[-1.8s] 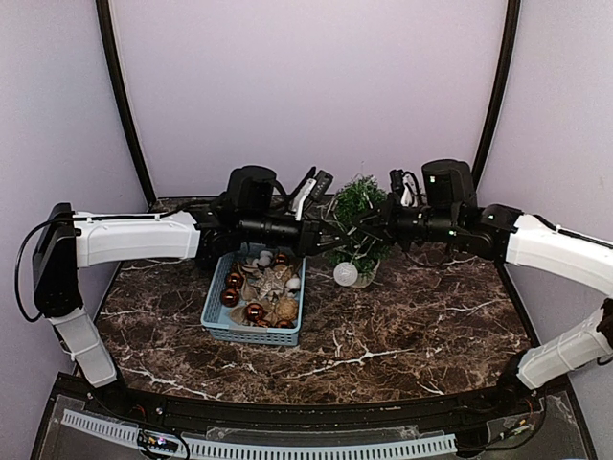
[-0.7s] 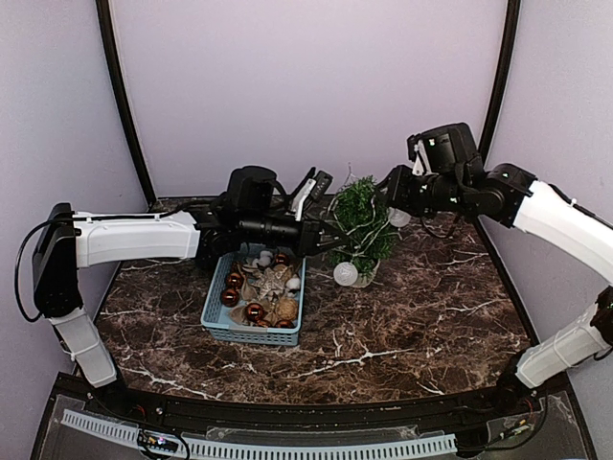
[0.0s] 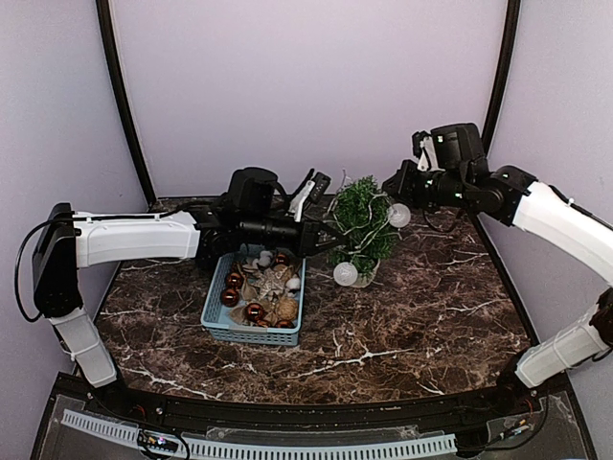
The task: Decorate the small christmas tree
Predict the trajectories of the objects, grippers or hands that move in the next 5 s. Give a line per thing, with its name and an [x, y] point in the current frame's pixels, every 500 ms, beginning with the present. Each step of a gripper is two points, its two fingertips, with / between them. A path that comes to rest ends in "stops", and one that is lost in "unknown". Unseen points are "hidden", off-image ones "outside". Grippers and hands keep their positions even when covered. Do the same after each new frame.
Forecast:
robot's left gripper: [343, 240]/[343, 241] [342, 242]/[343, 242] [340, 227]/[341, 227] [328, 213]/[329, 213] [327, 218]/[328, 218] [324, 225]/[327, 225] [310, 231]/[326, 233] [262, 235]/[284, 237] [236, 287]/[253, 280] [249, 280]/[260, 272] [255, 275]/[263, 269]
robot's right gripper: [384, 186]/[386, 187] [376, 194]/[378, 195] [398, 184]/[399, 185] [394, 207]/[395, 207] [384, 217]/[384, 217] [379, 223]/[380, 223] [385, 214]/[397, 221] [394, 199]/[416, 213] [394, 213]/[416, 225] stops

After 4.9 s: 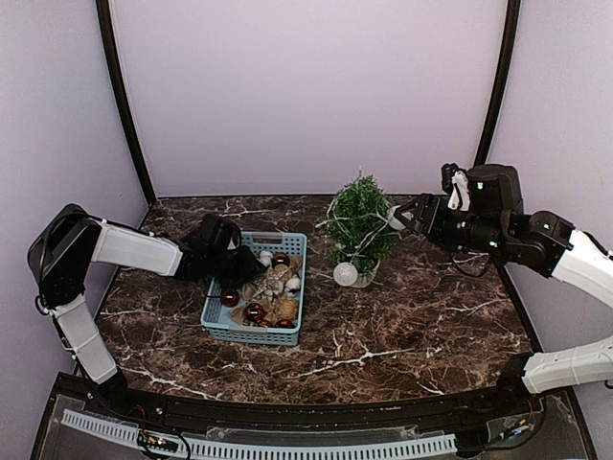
gold glitter star: [267, 281] [260, 278] [264, 279] [267, 280] [266, 280] [257, 277] [252, 262] [276, 270] [312, 309] [322, 326] [347, 268]
robot's left gripper: [255, 275]/[264, 269] [257, 273]/[263, 269] [248, 266]/[250, 265] [237, 289]/[249, 280] [249, 299]/[261, 290] [256, 294]/[260, 290] [253, 285]/[254, 284] [261, 284]/[262, 285] [291, 335]/[291, 336] [295, 347]/[295, 348] [294, 327]/[298, 342]
robot's right gripper: [396, 212]/[417, 225] [396, 219]/[417, 231] [399, 217]/[420, 230] [399, 217]/[419, 230] [398, 217]/[419, 230] [399, 217]/[419, 230] [401, 213]/[422, 225] [363, 200]/[378, 200] [308, 280]/[316, 272] [306, 298]/[309, 293] [319, 277]/[320, 275]

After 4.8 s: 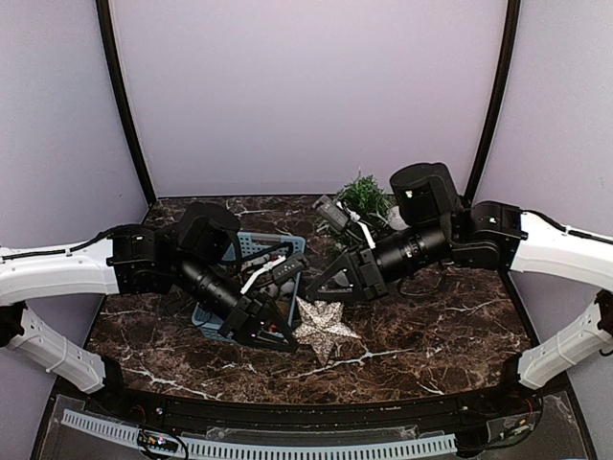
gold glitter star: [323, 327] [377, 196] [393, 165] [383, 168] [374, 182] stops
robot's left gripper: [296, 344]/[296, 349] [266, 270]/[281, 278] [270, 248]/[291, 250] [274, 248]/[295, 249] [271, 252]/[293, 253] [268, 250]/[289, 250] [266, 250]/[287, 249] [257, 246]/[280, 246] [237, 291]/[257, 289] [236, 288]/[251, 282] [254, 253]/[267, 253]
robot's right gripper: [309, 296]/[310, 294] [381, 163]/[384, 164] [400, 136]/[404, 137] [389, 139]/[393, 140] [377, 154]/[381, 155] [372, 163]/[375, 164] [369, 158]/[389, 162] [371, 143]/[403, 150] [410, 179]/[436, 187] [401, 208]/[425, 217] [401, 207]/[426, 216]

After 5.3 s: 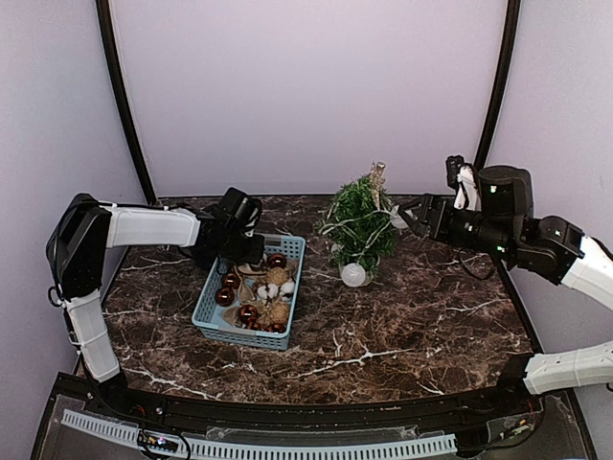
white cotton boll: [258, 261] [258, 261] hidden hidden hidden [249, 238] hidden [211, 241] [226, 247] [259, 261] [257, 259]
robot's left gripper: [251, 253]/[262, 255] [251, 256]/[263, 258] [257, 260]/[259, 260] [248, 230]/[248, 230] [256, 223]/[256, 223] [249, 235]/[250, 235] [228, 291]/[229, 291] [209, 246]/[210, 247] [225, 243]/[226, 243] [254, 256]/[254, 255] [252, 250]/[252, 249]
robot's right gripper: [400, 209]/[426, 217] [399, 210]/[425, 218] [402, 208]/[427, 217] [412, 200]/[433, 209] [392, 208]/[409, 214] [315, 251]/[337, 249] [304, 252]/[326, 250] [305, 250]/[327, 249] [298, 255]/[321, 252] [280, 264]/[299, 262] [272, 267]/[281, 266]

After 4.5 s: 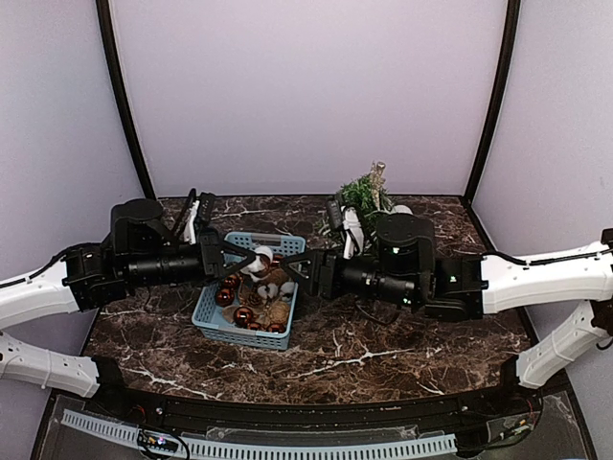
white cotton boll: [259, 261] [257, 259] [258, 257] [289, 242] [351, 215] [334, 208] hidden hidden hidden hidden hidden
robot's left gripper: [253, 256]/[254, 256] [252, 249]/[252, 249] [251, 251]/[252, 251] [239, 255]/[255, 244] [207, 230]/[231, 224] [206, 233]/[229, 232] [207, 240]/[230, 243] [205, 244]/[228, 247] stops
robot's right gripper: [281, 263]/[300, 261] [272, 267]/[282, 266] [272, 265]/[273, 265] [307, 246]/[308, 246] [381, 211]/[382, 211] [341, 212]/[342, 212] [345, 219]/[345, 219] [349, 214]/[349, 214] [350, 212]/[350, 212] [352, 227]/[352, 227] [342, 217]/[352, 217]

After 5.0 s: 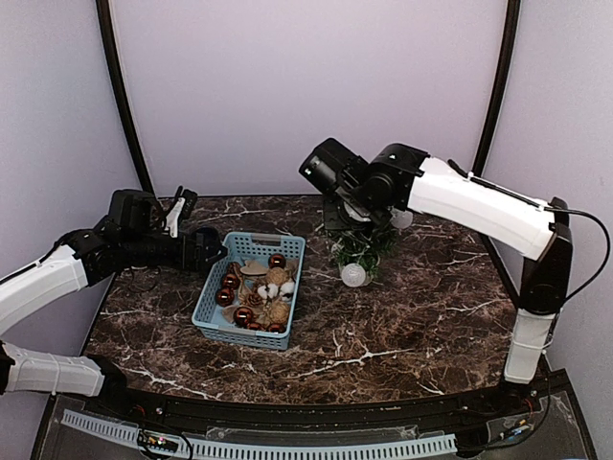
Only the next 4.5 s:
white cotton boll: [268, 291] [268, 291] [268, 291] [268, 291] [270, 291] [273, 291] [273, 291] [273, 291] [270, 287] [261, 275]
robot's left gripper: [202, 248]/[226, 252] [196, 247]/[221, 250] [203, 273]/[221, 271] [243, 291]/[259, 290] [253, 293]/[266, 291] [255, 291]/[267, 290] [257, 283]/[268, 282] [263, 288]/[269, 287] [263, 280]/[264, 280] [252, 266]/[253, 266]
robot's right gripper: [342, 216]/[352, 215] [332, 193]/[350, 195] [330, 199]/[347, 202] [367, 213]/[384, 216] [378, 217]/[394, 220] [381, 221]/[398, 224] [381, 221]/[398, 224] [382, 220]/[399, 225] [390, 217]/[407, 221] [364, 221]/[383, 221]

